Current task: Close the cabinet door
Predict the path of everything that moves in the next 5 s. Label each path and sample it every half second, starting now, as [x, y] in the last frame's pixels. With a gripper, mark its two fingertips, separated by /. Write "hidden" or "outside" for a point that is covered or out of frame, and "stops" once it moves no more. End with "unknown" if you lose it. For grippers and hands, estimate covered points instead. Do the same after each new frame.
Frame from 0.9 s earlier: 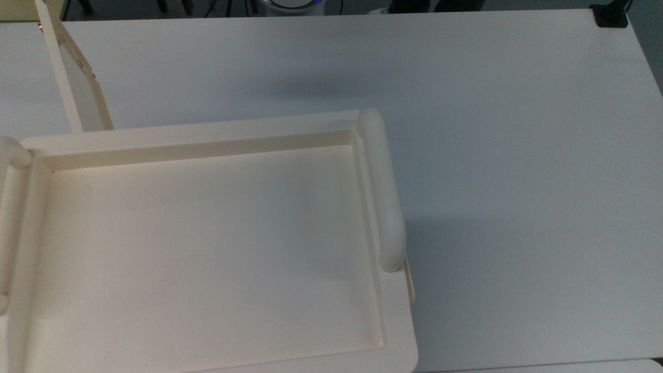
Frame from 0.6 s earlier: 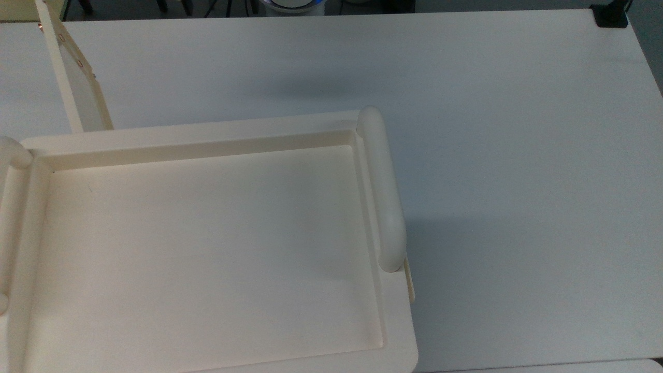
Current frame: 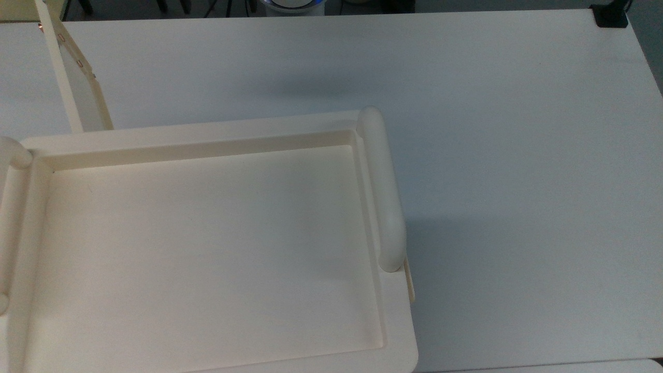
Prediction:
cream cabinet door: [84, 99] [84, 99] [84, 99] [84, 99] [84, 99] [84, 99] [100, 98] [136, 99] [178, 108] [212, 134] hidden
gripper: [192, 14]/[252, 11] [159, 13]/[216, 15] [92, 15]/[105, 17] outside outside [6, 61]/[6, 61] [44, 87]/[45, 87] [108, 103]/[109, 103] [161, 117]/[166, 118] [180, 163]/[183, 164] [181, 187]/[183, 187]

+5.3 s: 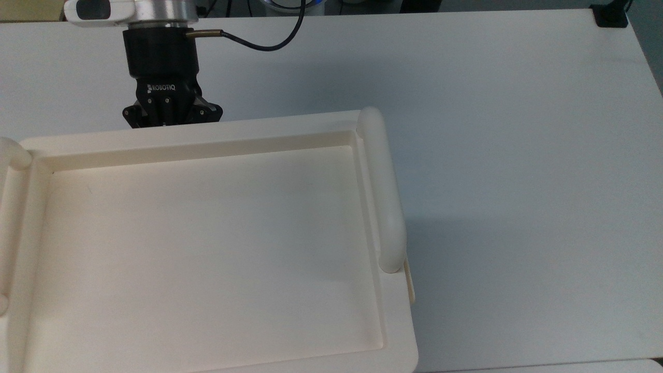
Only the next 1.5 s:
gripper: [181, 187]/[183, 187] [192, 159]/[216, 158] [175, 53]/[231, 45] outside

